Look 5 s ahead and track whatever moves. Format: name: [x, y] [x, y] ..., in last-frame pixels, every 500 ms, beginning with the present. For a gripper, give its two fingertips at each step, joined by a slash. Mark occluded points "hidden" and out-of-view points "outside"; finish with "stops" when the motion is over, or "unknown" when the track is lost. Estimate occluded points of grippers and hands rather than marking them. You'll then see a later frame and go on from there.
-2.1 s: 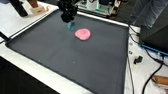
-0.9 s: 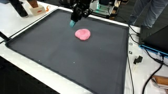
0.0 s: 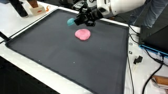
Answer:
teal measuring scoop: [72, 22] [72, 22] [72, 22] [72, 24] [71, 24] [68, 23] [65, 24] [63, 25] [65, 24] [70, 21] [74, 17]
gripper: [77, 17]/[80, 23] [77, 18]/[80, 24] [78, 20]/[80, 26] [78, 22]/[80, 27] [76, 22]/[78, 28] [72, 21]/[74, 27] [67, 21]/[70, 27] [64, 20]/[69, 26] [65, 17]/[71, 22] [68, 12]/[74, 16] [71, 7]/[78, 9]

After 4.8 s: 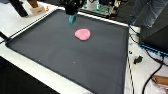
teal measuring scoop: [72, 19] [77, 15] [80, 13] [81, 13] [87, 14] [89, 14] [88, 17] [87, 22] [84, 26] [84, 27] [84, 28]
gripper: [69, 9]/[76, 12] [74, 4]/[81, 6] [76, 2]/[84, 3] [76, 2]/[84, 3] [82, 5]/[89, 3] [82, 8]/[88, 4] [81, 13]/[86, 9] [79, 18]/[83, 14] [76, 23]/[80, 19] [76, 24]/[80, 20] [76, 25]/[80, 22]

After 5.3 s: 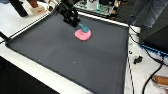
teal measuring scoop: [84, 28] [84, 28] [84, 28] [84, 28] [84, 28] [84, 26] [84, 22] [82, 17] [82, 14] [83, 12] [84, 11]
gripper: [76, 25]/[80, 22] [76, 26]/[79, 23] [76, 26]/[79, 23] [76, 26]/[79, 23] [77, 25]/[80, 22] [77, 23]/[81, 20] [77, 16]/[83, 14] [76, 8]/[83, 7] [79, 3]/[86, 4] outside/[90, 1] outside/[90, 1]

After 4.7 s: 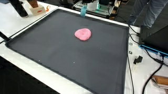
teal measuring scoop: [84, 11] [84, 11] [78, 13] [74, 17] [72, 20] [73, 22] [73, 23] [73, 25] [71, 26] stops
gripper: outside/[90, 1] outside/[90, 1] [74, 2]/[81, 3] [67, 10]/[73, 8] [64, 15]/[69, 12] [65, 17]/[68, 14] [66, 19]/[69, 16] [66, 20]/[69, 18] [63, 22]/[67, 19] stops

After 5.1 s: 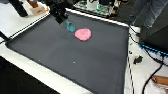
teal measuring scoop: [70, 26] [71, 24] [71, 23] [72, 22] [73, 21] [74, 21] [74, 21] [74, 21] [74, 19] stops
gripper: [63, 21]/[67, 19] [63, 18]/[68, 17] [67, 16]/[72, 17] [70, 14]/[76, 17] [72, 14]/[78, 17] [74, 12]/[80, 16] [78, 15]/[82, 21] [78, 17]/[80, 23] [78, 15]/[80, 21] stops

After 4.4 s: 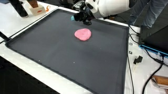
teal measuring scoop: [74, 18] [74, 18] [73, 18] [73, 18] [73, 19] [76, 19] [84, 19] [89, 19] [91, 20] [91, 22] [90, 25]
gripper: [78, 14]/[80, 21] [78, 14]/[80, 20] [78, 14]/[79, 21] [78, 14]/[80, 21] [77, 14]/[80, 21] [76, 11]/[81, 17] [82, 9]/[88, 12] [87, 10]/[93, 12] [88, 10]/[93, 12] [87, 13]/[90, 13] [84, 17]/[86, 16]

